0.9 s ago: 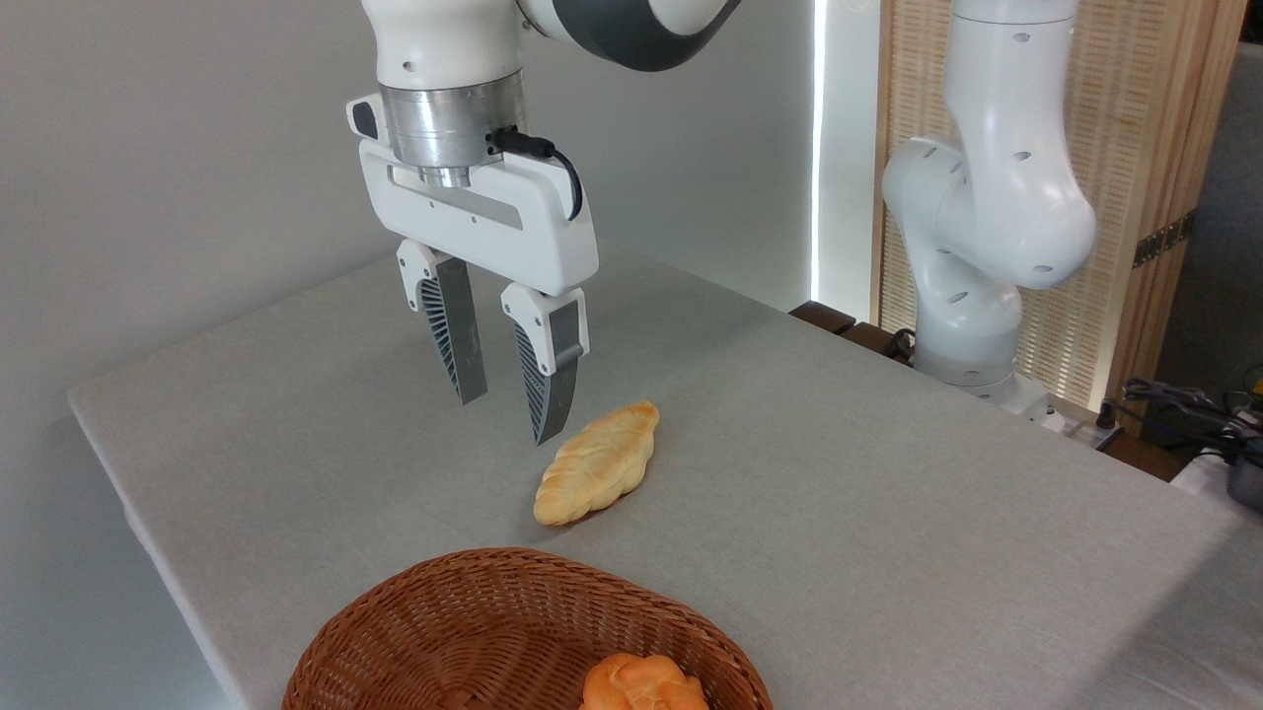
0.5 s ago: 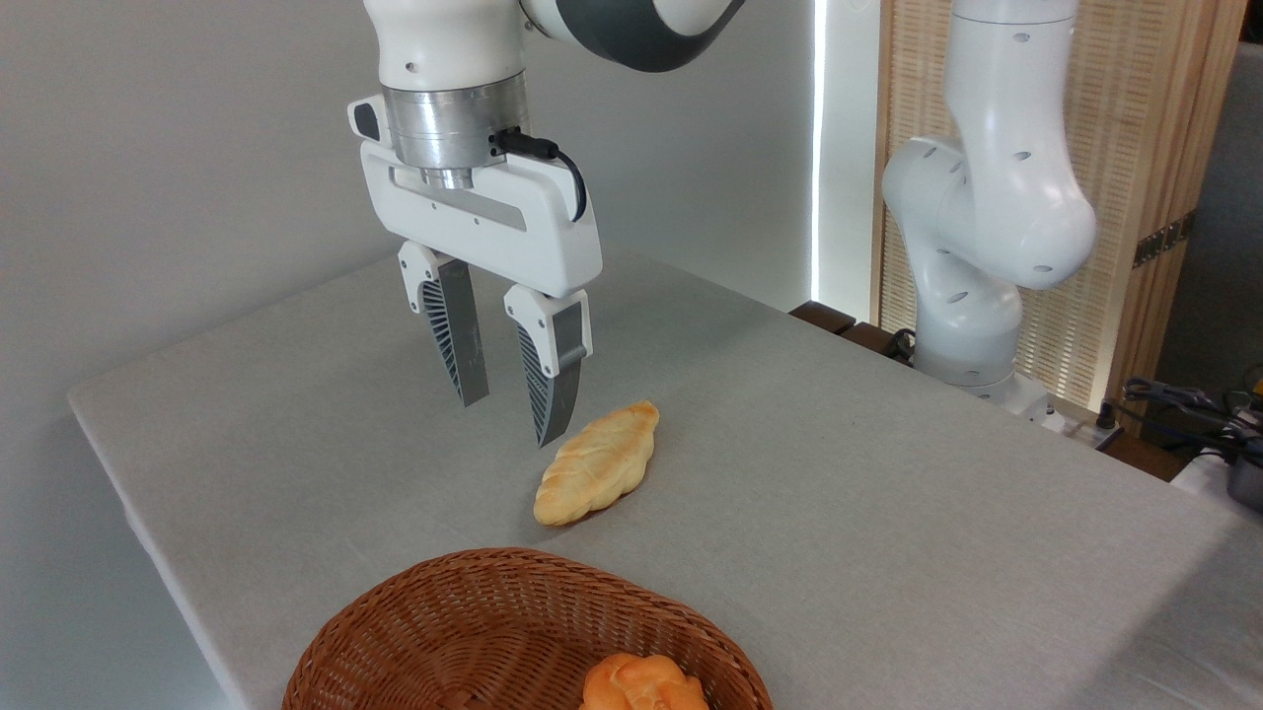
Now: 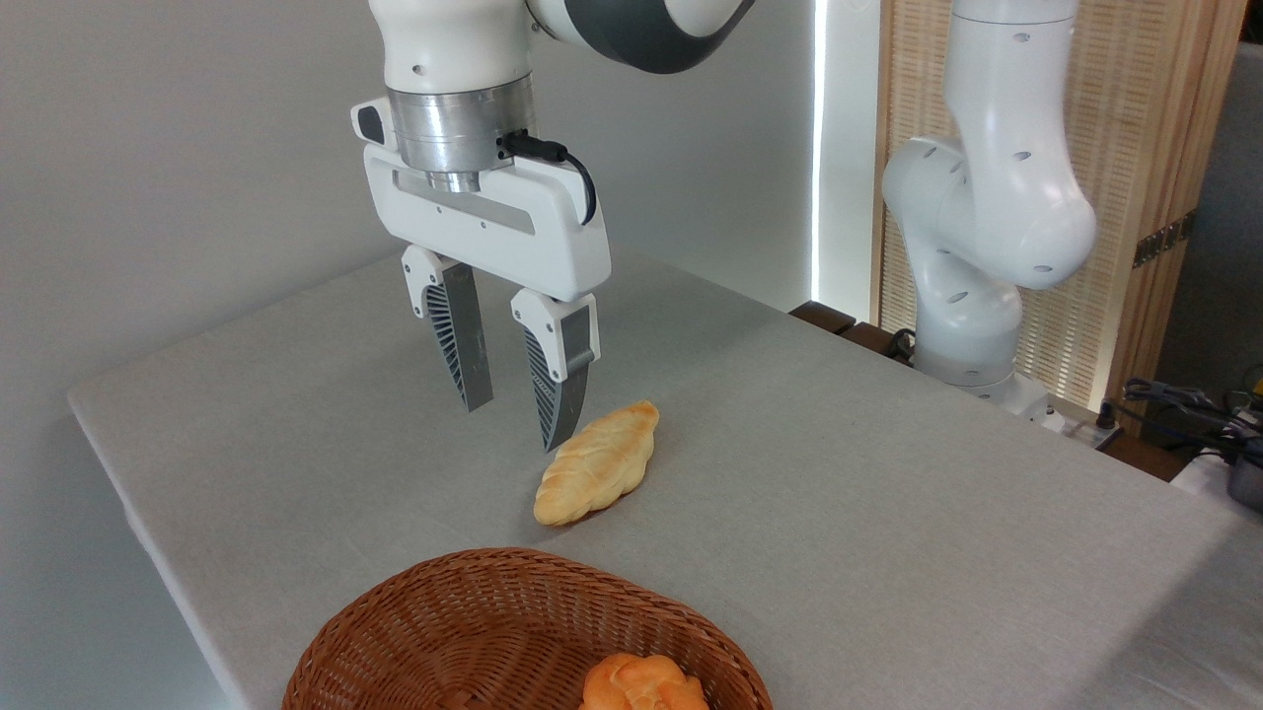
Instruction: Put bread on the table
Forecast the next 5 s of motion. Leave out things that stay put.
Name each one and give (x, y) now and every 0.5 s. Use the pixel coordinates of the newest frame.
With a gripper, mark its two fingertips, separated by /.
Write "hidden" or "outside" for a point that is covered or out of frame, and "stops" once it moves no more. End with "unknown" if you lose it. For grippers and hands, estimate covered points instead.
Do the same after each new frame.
round orange bread bun: (643, 696) (643, 696) (643, 696) (643, 696) (643, 696) (643, 696) (643, 696) (643, 696) (643, 694) (641, 698) (651, 631)
white gripper with gray fingers: (480, 406)/(556, 448) (481, 406)/(558, 446) (481, 405)/(557, 444) (483, 406)/(556, 446) (457, 427)/(538, 470) (484, 500)/(576, 542) (548, 608)/(650, 647) (589, 677)/(695, 708) (596, 688)/(697, 708) (610, 686)/(667, 708) (622, 611)/(676, 638)

